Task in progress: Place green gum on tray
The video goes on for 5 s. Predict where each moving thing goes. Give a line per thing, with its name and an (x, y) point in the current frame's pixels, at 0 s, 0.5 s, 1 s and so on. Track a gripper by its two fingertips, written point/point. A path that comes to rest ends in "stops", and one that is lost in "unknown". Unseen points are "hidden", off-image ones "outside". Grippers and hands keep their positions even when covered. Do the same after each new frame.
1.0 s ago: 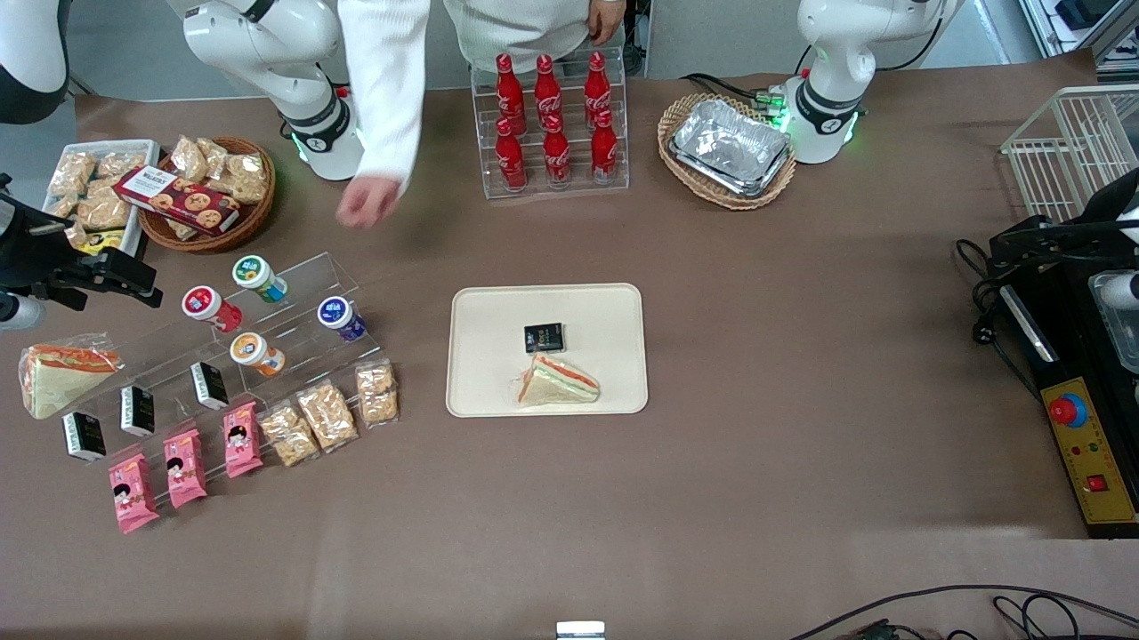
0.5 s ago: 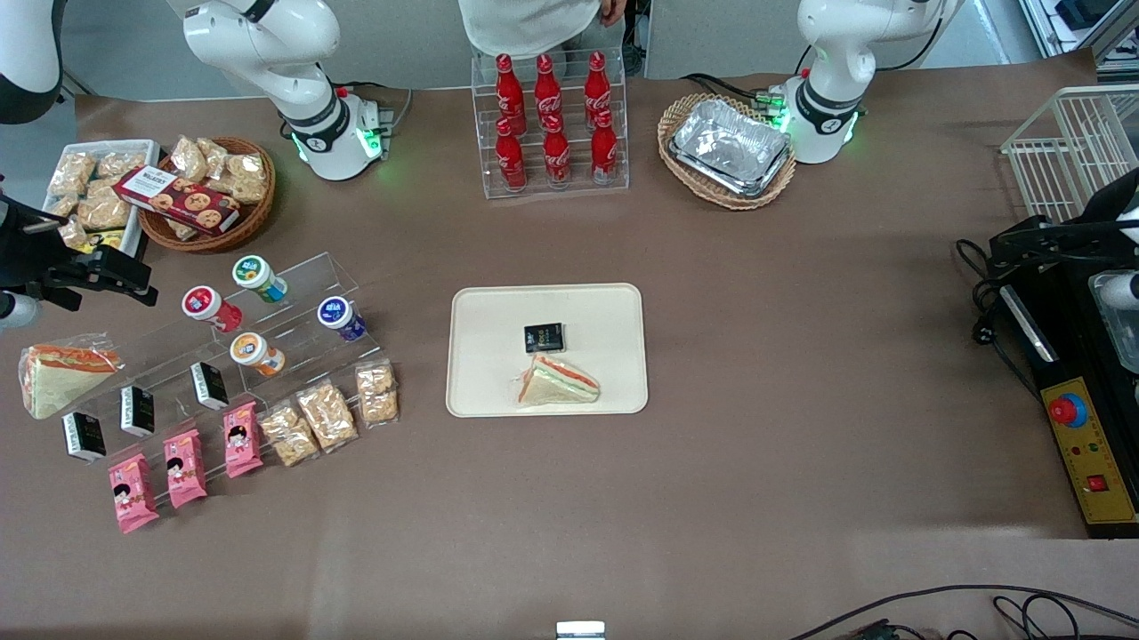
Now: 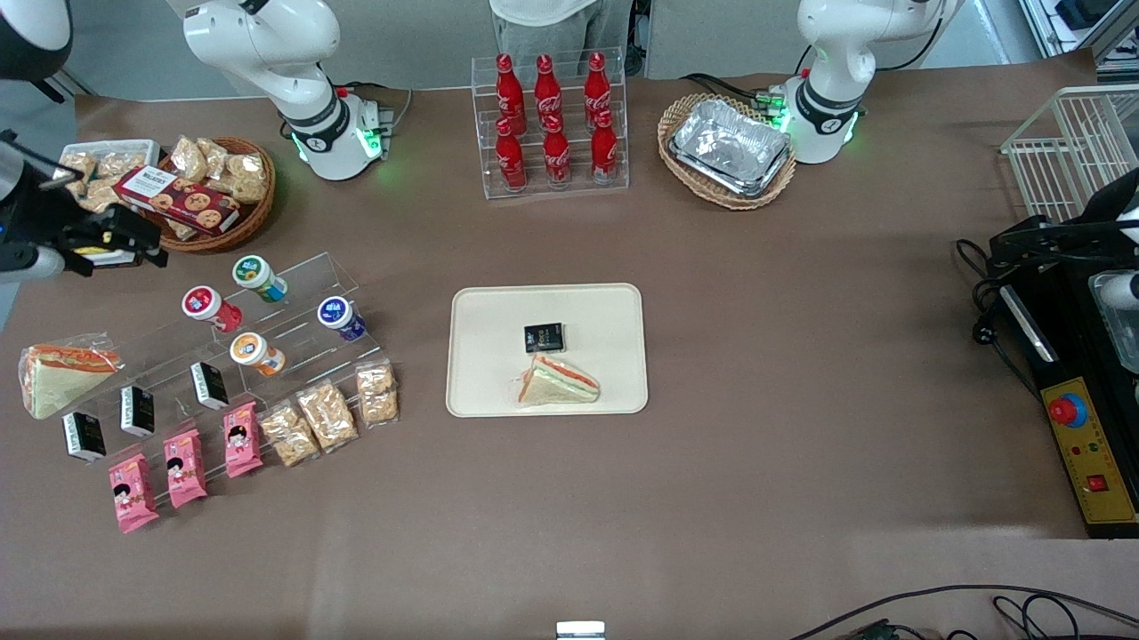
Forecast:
green-lidded gum bottle: (260, 279) (260, 279) (260, 279) (260, 279) (260, 279) (260, 279) (241, 273) (210, 262) (235, 259) (289, 262) (364, 279)
gripper: (97, 270)/(164, 261) (144, 248)/(204, 240) (192, 263)/(246, 255) (222, 269)/(271, 263) (236, 271)/(283, 266) (249, 274)/(276, 271) (247, 275)/(274, 273) (209, 262)/(239, 259) (146, 232)/(182, 227) (226, 243)/(262, 243) (357, 262)/(390, 269)

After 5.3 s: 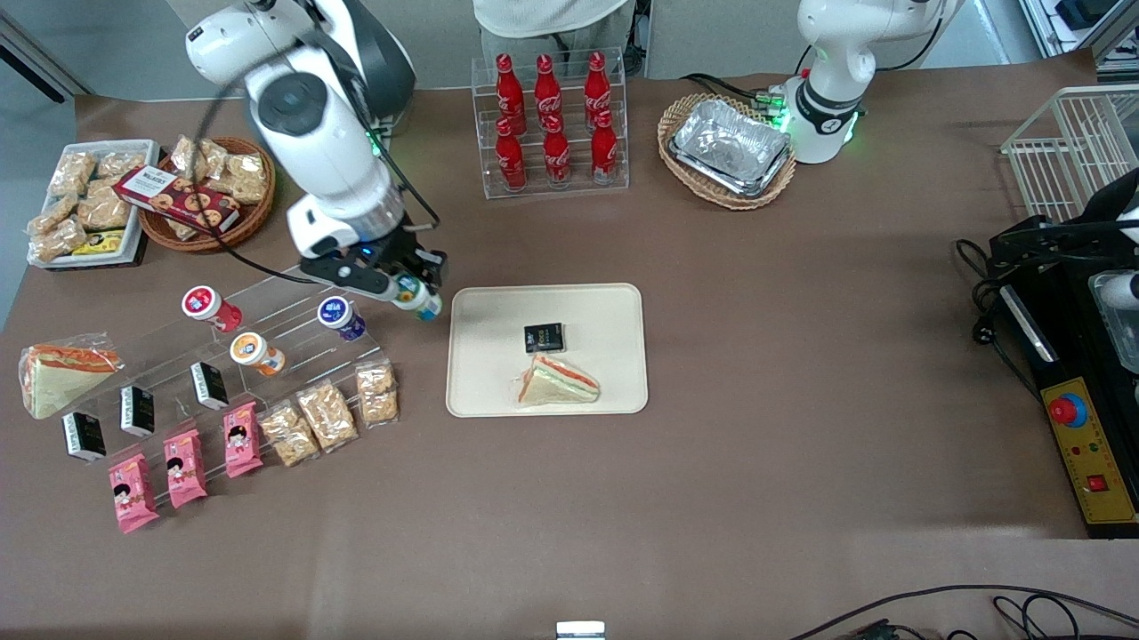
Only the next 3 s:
green-lidded gum bottle: (416, 297) (460, 308) (475, 325) stops
gripper: (405, 282)/(434, 289) (455, 295)/(478, 303) (471, 315)/(493, 324) (463, 311)/(500, 327) (445, 314)/(487, 330) (367, 287)/(422, 301) (257, 295)/(323, 300)

